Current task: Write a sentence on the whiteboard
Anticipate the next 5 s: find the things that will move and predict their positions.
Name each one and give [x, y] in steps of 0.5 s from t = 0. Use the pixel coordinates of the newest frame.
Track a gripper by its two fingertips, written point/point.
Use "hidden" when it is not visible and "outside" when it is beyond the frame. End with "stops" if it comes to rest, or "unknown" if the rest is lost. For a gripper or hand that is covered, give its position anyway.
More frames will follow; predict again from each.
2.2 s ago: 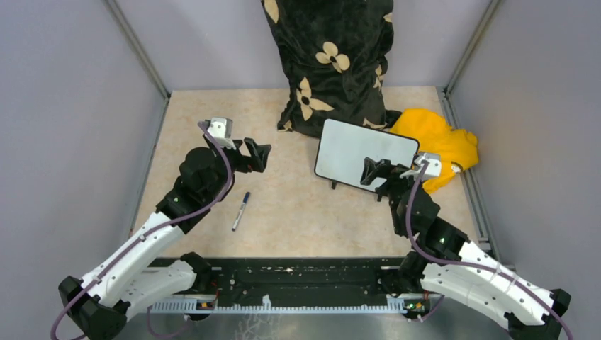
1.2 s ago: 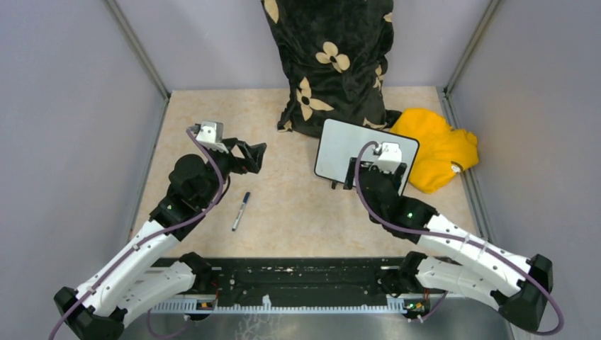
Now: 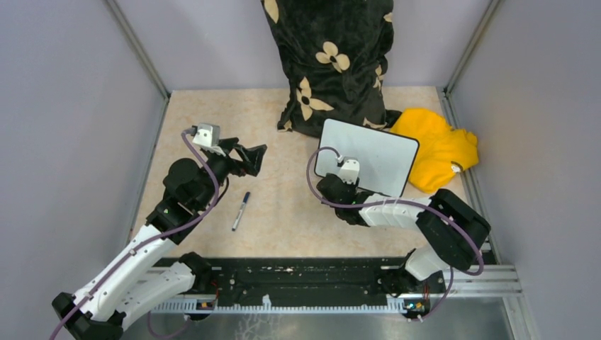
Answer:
small whiteboard: [366, 158] [366, 158] [366, 158] [364, 159] [360, 161] [345, 165] [325, 168] [316, 169] stops
robot's left gripper: [239, 139]/[265, 145] [239, 138]/[265, 145] [239, 138]/[265, 145] [239, 138]/[265, 145] [240, 139]/[266, 145] [242, 139]/[268, 146] [242, 139]/[268, 146] [242, 139]/[267, 146] [241, 139]/[267, 146] [236, 138]/[263, 144] [227, 140]/[255, 141]
robot's right gripper: [328, 192]/[343, 194] [327, 187]/[340, 189] [330, 184]/[339, 186] [332, 184]/[337, 185] [331, 187]/[336, 187] [323, 199]/[327, 198] [299, 204]/[303, 203] [293, 204]/[297, 204] [291, 205]/[296, 204] [281, 209]/[298, 206] [307, 207]/[332, 203]

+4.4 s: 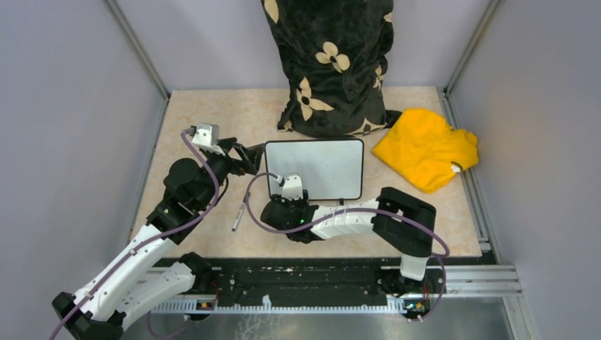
robot's left gripper: [237, 138]/[263, 144] [228, 139]/[256, 141] [221, 156]/[249, 152] [221, 176]/[248, 170] [229, 192]/[254, 189] [233, 199]/[253, 198] [236, 202]/[250, 201] [240, 203]/[247, 202] [243, 202]/[244, 202] [246, 199]/[247, 198] [244, 201]/[253, 198]
robot's right gripper: [281, 209]/[298, 206] [303, 208]/[328, 204] [340, 193]/[368, 193] [334, 180]/[366, 177] [329, 183]/[360, 175] [327, 185]/[357, 176] [328, 183]/[358, 175] [330, 180]/[361, 173] [332, 181]/[362, 174] [332, 182]/[362, 176] [329, 185]/[359, 178]

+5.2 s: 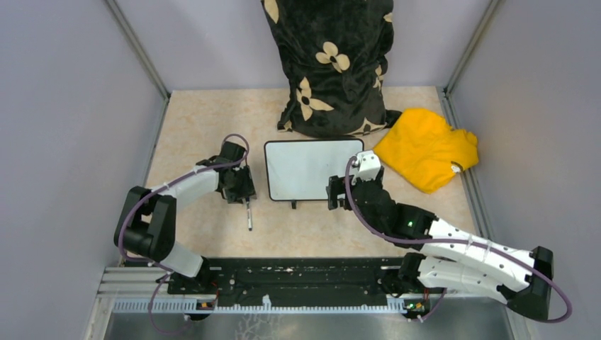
white marker pen: [249, 210] [249, 210] [249, 210] [249, 210] [249, 210] [249, 210] [242, 207] [243, 162] [262, 149] [274, 153] [276, 158]
blue marker cap: [247, 196] hidden hidden hidden hidden hidden hidden [239, 130] [256, 131] [268, 133] [271, 138]
robot's left gripper: [242, 201]/[255, 197] [241, 206]/[252, 203] [244, 208]/[253, 207] [243, 208]/[251, 207] [245, 208]/[252, 208] [247, 208]/[250, 208] [242, 209]/[243, 209] [242, 159]/[243, 159] [263, 139]/[263, 139] [274, 149]/[275, 149] [277, 153]/[277, 154]
robot's right gripper: [328, 187]/[358, 180] [323, 177]/[354, 172] [322, 181]/[352, 174] [323, 182]/[353, 174] [326, 181]/[356, 174] [328, 180]/[358, 173] [328, 180]/[358, 173] [325, 176]/[354, 167] [303, 175]/[330, 162] [287, 180]/[308, 162] [277, 182]/[294, 167]

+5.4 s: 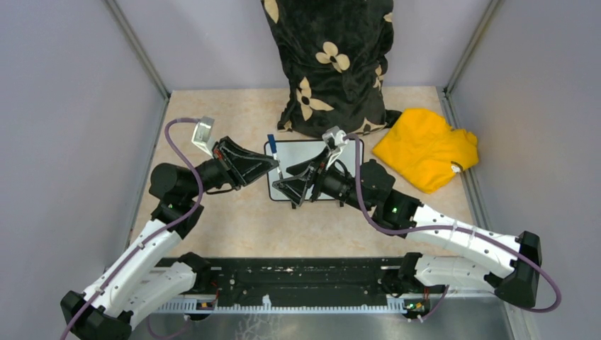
white marker pen: [277, 162] [279, 165] [281, 168] [284, 172] [285, 176] [285, 177] [283, 177] [282, 179] [282, 181] [284, 184] [287, 187]
blue marker cap: [272, 144] [274, 146] [277, 149] [279, 152] [280, 156] [279, 157] [277, 158] [276, 161] [275, 161] [275, 160] [274, 156]
robot's left gripper: [278, 160]/[278, 161] [279, 163]/[279, 164] [281, 164]/[280, 166] [281, 153]/[280, 169] [288, 150]/[287, 161] [287, 158]/[287, 160] [284, 161]/[284, 161] stops
robot's right gripper: [273, 182]/[286, 169] [273, 180]/[283, 169] [274, 179]/[275, 176] [281, 182]/[283, 180] [282, 188]/[284, 185] [283, 188]/[284, 186] [280, 188]/[286, 178] [272, 185]/[280, 174] stops

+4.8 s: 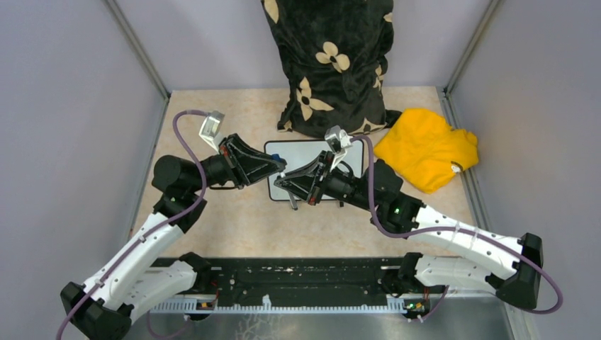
white marker pen: [286, 186] [290, 189] [314, 185] [330, 184] [335, 188] stops
blue marker cap: [277, 160] [265, 148] [245, 143] [238, 164] [241, 193] [243, 199] stops
robot's left gripper: [283, 160]/[283, 160] [270, 146]/[270, 146] [255, 134]/[255, 134] [240, 175]/[240, 175] [241, 196]/[241, 196] [244, 202]/[244, 202] stops
robot's right gripper: [276, 179]/[277, 178] [281, 186]/[282, 184] [299, 179]/[300, 178] [327, 178]/[328, 177] [329, 181]/[331, 180] stops

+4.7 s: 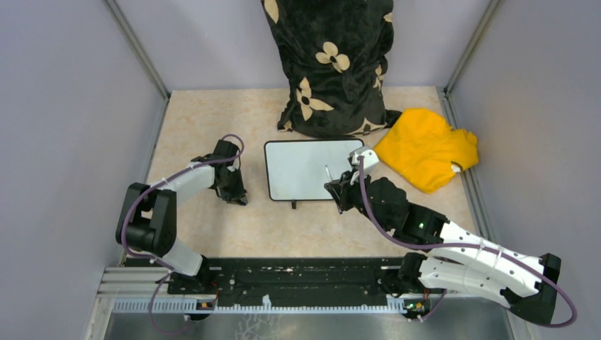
white marker pen: [333, 189] [333, 189] [326, 191] [310, 193] [301, 182] [298, 183] [294, 184] [292, 184] [293, 185] [293, 185] [292, 168]
robot's left gripper: [242, 203]/[246, 202] [236, 200]/[246, 197] [235, 163]/[256, 159] [272, 158]/[279, 169] [273, 146]/[283, 154] [274, 143]/[284, 153] [286, 159]/[287, 174] [292, 167]/[289, 174] [292, 171]/[290, 173] [292, 172]/[292, 172] [286, 156]/[286, 156]
robot's right gripper: [327, 183]/[329, 182] [327, 183]/[329, 182] [320, 185]/[322, 184] [301, 188]/[302, 187] [293, 178]/[294, 176] [291, 177]/[292, 176] [283, 180]/[284, 179] [282, 178]/[284, 177] [283, 179]/[284, 177] [284, 180]/[285, 178] [284, 178]/[297, 165]

